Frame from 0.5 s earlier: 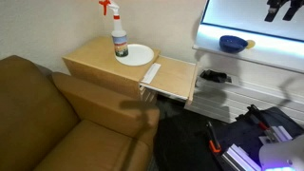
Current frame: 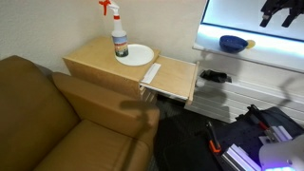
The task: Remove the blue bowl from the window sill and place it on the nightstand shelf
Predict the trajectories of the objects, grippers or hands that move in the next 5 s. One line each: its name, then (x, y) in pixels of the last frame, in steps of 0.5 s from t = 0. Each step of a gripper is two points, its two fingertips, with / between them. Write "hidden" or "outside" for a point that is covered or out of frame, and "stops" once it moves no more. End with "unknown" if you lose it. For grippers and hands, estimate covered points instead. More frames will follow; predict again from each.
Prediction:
dark blue bowl: (233, 44) (233, 44) (233, 44) (233, 44) (233, 44) (233, 44) (233, 44) (233, 44) (233, 44) (236, 44) (239, 44)
gripper: (284, 26)/(264, 26) (299, 37)/(278, 33) (292, 41)/(272, 35) (269, 43)/(255, 35) (261, 48)/(248, 40) (248, 52)/(238, 45) (247, 55)/(238, 48) (243, 55)/(238, 51) (241, 51)/(240, 50) (243, 50)/(242, 49) (253, 51)/(252, 50)

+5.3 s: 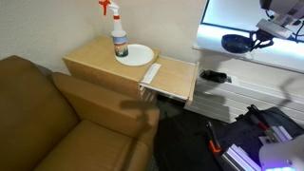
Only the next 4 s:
dark blue bowl: (237, 44) (225, 49) (197, 53) (189, 47) (174, 55) (175, 68) (176, 76) (181, 75) (184, 75)
gripper: (251, 51)/(249, 50) (239, 56)/(237, 55) (211, 55)/(210, 55) (205, 48)/(204, 48) (190, 57)/(188, 57) (183, 73)/(181, 72) (193, 78)/(192, 77) (195, 77)/(192, 77) (209, 72)/(198, 71)

